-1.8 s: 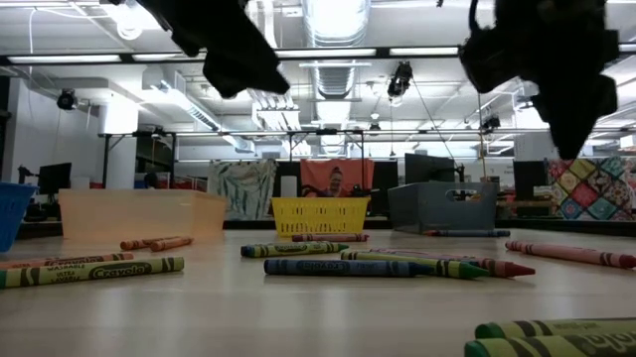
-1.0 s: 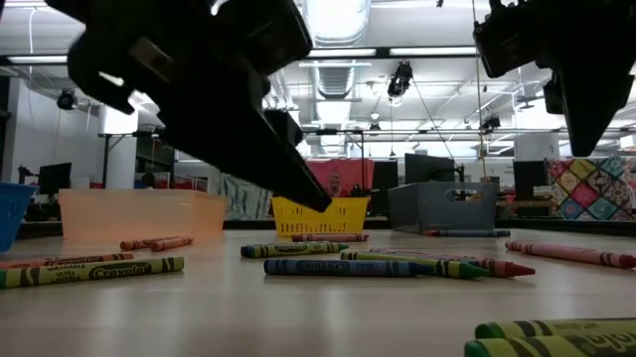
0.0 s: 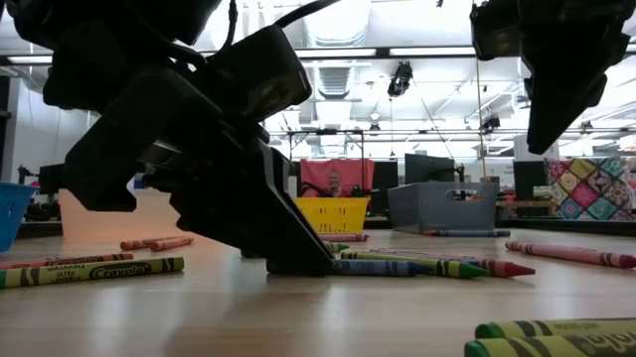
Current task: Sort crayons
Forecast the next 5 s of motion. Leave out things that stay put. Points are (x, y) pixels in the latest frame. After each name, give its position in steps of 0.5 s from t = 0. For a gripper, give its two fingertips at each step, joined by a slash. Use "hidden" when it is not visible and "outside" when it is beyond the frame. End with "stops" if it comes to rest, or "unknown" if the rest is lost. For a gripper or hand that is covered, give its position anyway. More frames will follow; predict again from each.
blue crayon: (351, 268) (301, 259) (234, 102) hidden hidden (206, 67) (171, 172) hidden hidden hidden hidden
green crayon: (415, 264) (415, 254) (424, 248) (429, 244) stops
red crayon: (454, 263) (460, 250) (467, 244) (469, 242) (466, 242) stops
red crayon: hidden hidden hidden (591, 250) (603, 249) (610, 248) stops
robot's left gripper: (314, 280)/(312, 283) (272, 245)/(272, 245) (254, 99)/(254, 99) outside outside (212, 89)/(212, 89) (164, 166)/(164, 166) (169, 205)/(169, 205) (165, 203)/(168, 205) (199, 152)/(204, 150) (192, 107)/(196, 98)
robot's right gripper: (536, 144)/(537, 151) (532, 143)/(532, 150) (466, 169)/(471, 168) (467, 233)/(467, 233) (452, 237)/(452, 237) (446, 225)/(446, 225) (422, 169)/(422, 169) (401, 106)/(401, 106) stops

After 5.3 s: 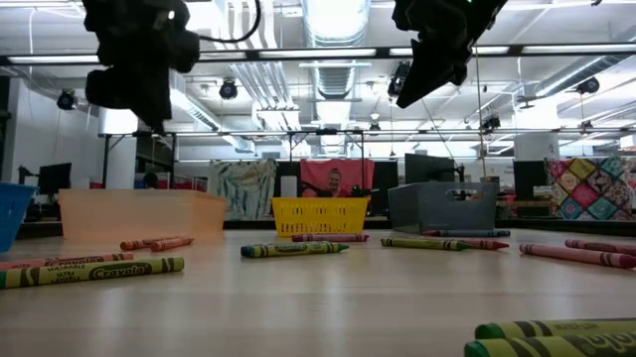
orange crayon: (152, 243) (152, 243) (152, 243) (152, 243) (153, 238) (154, 230) (160, 210) (163, 120) (56, 85) hidden hidden
orange crayon: (172, 244) (172, 244) (172, 244) (172, 244) (178, 244) (188, 244) (198, 244) (209, 245) (219, 245) stops
robot's left gripper: (158, 132)/(164, 124) (148, 187)/(162, 184) (144, 222)/(156, 225) (147, 238)/(158, 243) (151, 244)/(155, 246) (152, 245)/(152, 245) (160, 210)/(160, 210) (178, 118)/(178, 118) (27, 79)/(27, 79) outside outside

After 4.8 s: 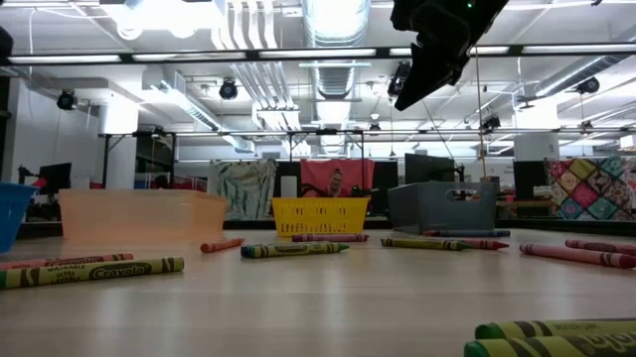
robot's left gripper: outside outside outside outside outside outside (51, 129)/(41, 128) (173, 103)/(173, 102) (214, 105)/(214, 106) (235, 112)/(234, 112) (256, 102)/(255, 103)
robot's right gripper: (400, 109)/(400, 109) (400, 110)/(400, 110) (400, 110)/(400, 110) (399, 109)/(400, 109) (399, 109)/(400, 109) (399, 109)/(399, 109) (400, 108)/(400, 109) (452, 147)/(452, 147) (500, 172)/(500, 172) (495, 193)/(495, 193) (593, 173)/(593, 173)

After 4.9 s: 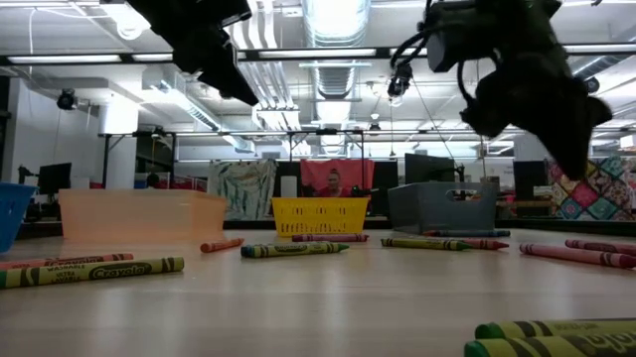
red crayon: (612, 248) (612, 248) (612, 248) (613, 248) (597, 233) (489, 161) (367, 136) (323, 156) (320, 172) (317, 189) (315, 196)
robot's left gripper: (254, 103)/(254, 103) (257, 106)/(257, 107) (258, 107)/(258, 108) (262, 103)/(262, 104) (262, 105)/(262, 106) (261, 108)/(261, 109) (265, 110)/(266, 111) (264, 107)/(265, 108) (264, 107)/(266, 107) (262, 110)/(264, 110) (260, 111)/(261, 112)
robot's right gripper: (577, 176)/(577, 176) (616, 173)/(616, 173) (582, 191)/(596, 191) (588, 245)/(599, 240) (590, 255)/(590, 254) (451, 144)/(451, 144) (350, 109)/(350, 109) (313, 132)/(313, 132) (318, 160)/(318, 160) (311, 180)/(311, 180) (311, 185)/(311, 185)

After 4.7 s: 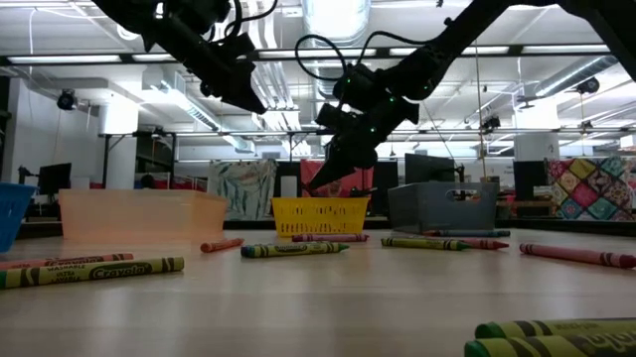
robot's left gripper: (261, 111)/(263, 112) (259, 112)/(261, 112) (259, 112)/(261, 112) (259, 112)/(261, 112) (262, 109)/(264, 109) (270, 99)/(272, 98) (246, 112)/(248, 109) (233, 120)/(237, 115) (221, 176)/(226, 174) (224, 202)/(230, 201) (229, 226)/(244, 225)
robot's right gripper: (312, 185)/(312, 185) (311, 186)/(311, 185) (311, 185)/(310, 185) (316, 196)/(316, 196) (312, 177)/(312, 177) (321, 153)/(321, 153) (367, 128)/(367, 128) (402, 117)/(402, 117) (425, 120)/(425, 120) (429, 123)/(429, 123) (435, 136)/(435, 136)

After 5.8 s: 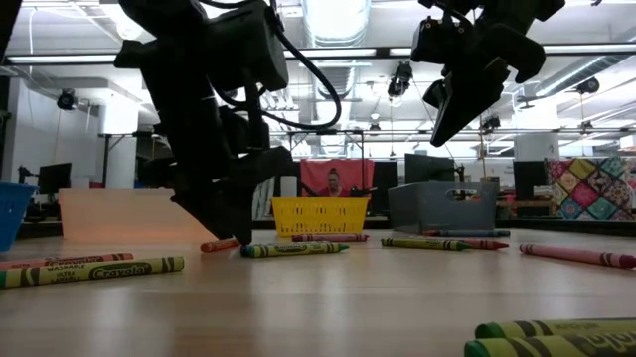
orange crayon: (223, 245) (212, 244) (222, 209) (154, 106) (53, 60) hidden hidden hidden hidden hidden hidden
robot's left gripper: (229, 240)/(244, 242) (234, 241)/(238, 242) (252, 204)/(253, 204) (190, 96)/(190, 96) (35, 111)/(35, 111) outside outside outside outside (107, 80)/(105, 79) (194, 93)/(194, 93)
robot's right gripper: (437, 143)/(437, 143) (436, 143)/(436, 143) (436, 143)/(436, 143) (435, 143)/(435, 143) (413, 144)/(413, 144) (364, 96)/(364, 96) (342, 60)/(342, 60) (342, 61)/(342, 61) (356, 86)/(356, 86) (416, 122)/(416, 122) (474, 157)/(474, 157)

